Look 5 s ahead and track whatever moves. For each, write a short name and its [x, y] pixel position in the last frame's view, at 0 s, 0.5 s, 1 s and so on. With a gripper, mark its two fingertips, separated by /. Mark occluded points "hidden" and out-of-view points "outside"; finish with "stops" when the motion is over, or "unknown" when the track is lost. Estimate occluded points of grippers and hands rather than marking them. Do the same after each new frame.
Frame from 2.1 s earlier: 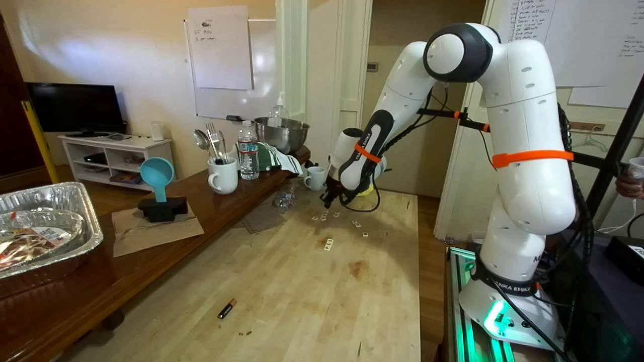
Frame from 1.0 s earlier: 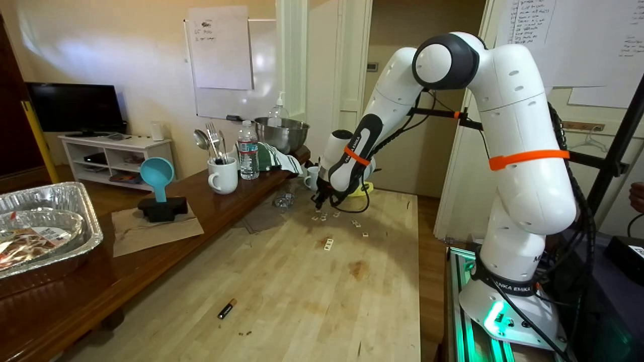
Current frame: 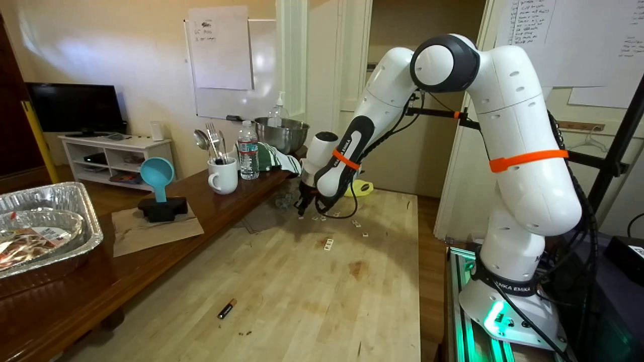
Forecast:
small white letter tile: [301, 217] [302, 223] [308, 228] [316, 232] [324, 236] [329, 236] stops
gripper: [300, 214]/[300, 214] [300, 220]/[300, 220] [309, 226]/[309, 226] [317, 231]/[316, 231] [324, 233]/[324, 233] [329, 234]/[329, 234] stops

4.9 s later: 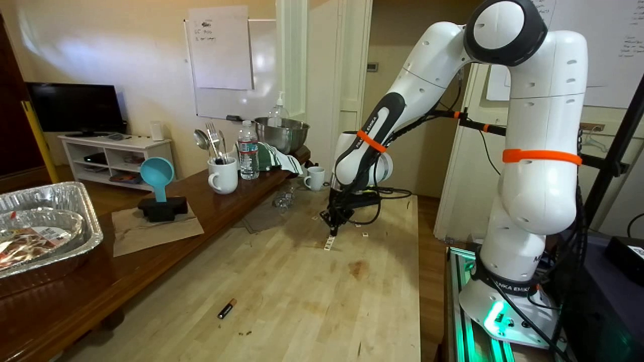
gripper: [333, 235]/[333, 235] [333, 235]/[333, 235] [334, 235]/[333, 235] [334, 236]/[333, 236] [334, 236]/[333, 236] [334, 236]/[334, 236] [334, 236]/[334, 236] [334, 236]/[334, 236] [334, 236]/[334, 236] [333, 234]/[333, 234] [330, 221]/[330, 221]

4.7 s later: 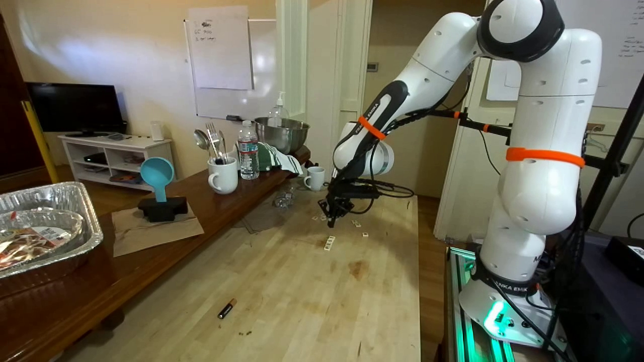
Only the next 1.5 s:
gripper: [331, 227]/[330, 227] [334, 220]/[328, 221] [343, 218]/[328, 223] [343, 214]/[331, 226]

